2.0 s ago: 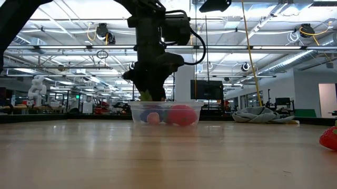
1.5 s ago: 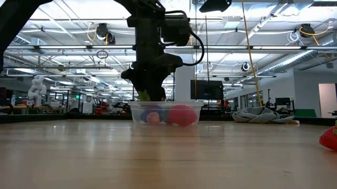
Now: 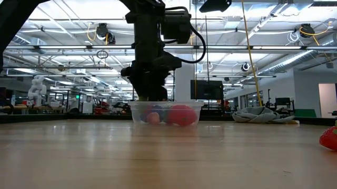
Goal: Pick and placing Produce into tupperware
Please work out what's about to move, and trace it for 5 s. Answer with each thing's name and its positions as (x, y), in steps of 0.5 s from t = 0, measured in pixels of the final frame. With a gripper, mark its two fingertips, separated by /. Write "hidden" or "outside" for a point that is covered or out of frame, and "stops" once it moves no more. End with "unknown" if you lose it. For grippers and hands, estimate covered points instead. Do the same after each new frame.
toy fruit with green leaves: (146, 106) (146, 116) stops
robot's left gripper: (146, 103)/(154, 103) (144, 101)/(157, 100) (138, 44)/(150, 38) (111, 24)/(123, 17) stops
robot's right gripper: outside/(201, 11) outside/(201, 11) (230, 2)/(214, 19) (297, 18)/(254, 41) outside/(282, 75) outside/(285, 93) outside/(300, 100) outside/(308, 111) outside/(304, 125) outside/(307, 148) outside/(311, 149)

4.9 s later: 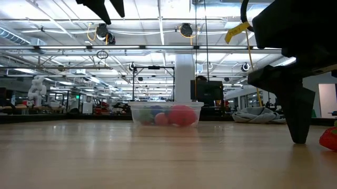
red toy strawberry: (332, 139) (327, 137) (325, 136) (325, 136) (322, 136) (322, 136) (322, 135) (322, 134) (300, 114) (258, 87) (193, 56)
robot's right gripper: outside/(310, 150) outside/(308, 132) outside/(302, 128) outside/(303, 128) outside/(308, 138) outside/(305, 137) outside/(309, 137) outside/(313, 137) (321, 132)/(299, 132) (272, 86)/(257, 88) (196, 57)/(191, 59)

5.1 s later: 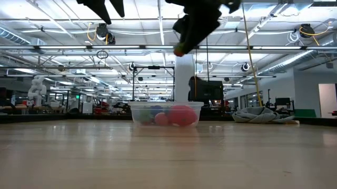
toy fruit with green leaves: (146, 116) (146, 116) (146, 116) (146, 116) (146, 116) (146, 116) (149, 116) (153, 117) stops
red toy strawberry: (180, 49) (169, 60) (166, 74) (166, 87) (172, 97) (172, 101) (173, 106) (177, 113) stops
clear plastic container: (166, 113) (166, 113) (166, 113) (166, 113) (166, 113) (166, 113) (169, 114) (174, 114) stops
robot's right gripper: (187, 53)/(183, 55) (174, 58)/(173, 60) (170, 82)/(169, 82) (169, 85)/(168, 85) (178, 96)/(177, 96) (178, 99)/(176, 98) (179, 104)/(177, 103) (180, 105)/(177, 104) (179, 101)/(176, 99) (191, 32)/(189, 36) outside

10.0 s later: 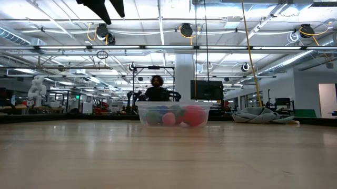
purple striped toy onion: hidden hidden hidden hidden hidden hidden hidden (300, 7) (252, 2) (214, 4) (196, 24)
robot's right gripper: outside outside outside outside outside outside outside (311, 15)/(301, 50) outside/(232, 1) outside/(199, 16) outside/(180, 9)

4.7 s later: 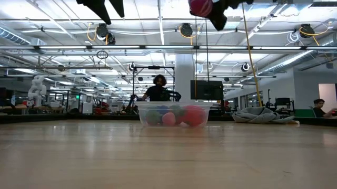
purple striped toy onion: (201, 6) (194, 35) (188, 62) (187, 81) (188, 88) (186, 88) (184, 88) (187, 92) (191, 97) stops
robot's left gripper: (111, 25)/(123, 18) (110, 25)/(122, 18) (107, 26)/(119, 21) stops
robot's right gripper: outside/(192, 12) (176, 18)/(178, 27) (183, 67)/(184, 69) (184, 84)/(184, 84) (184, 92)/(184, 92) (183, 92)/(183, 91) (181, 91)/(181, 90) (185, 95)/(183, 93) (191, 101)/(188, 99) (187, 99)/(184, 97) (186, 99)/(183, 96)

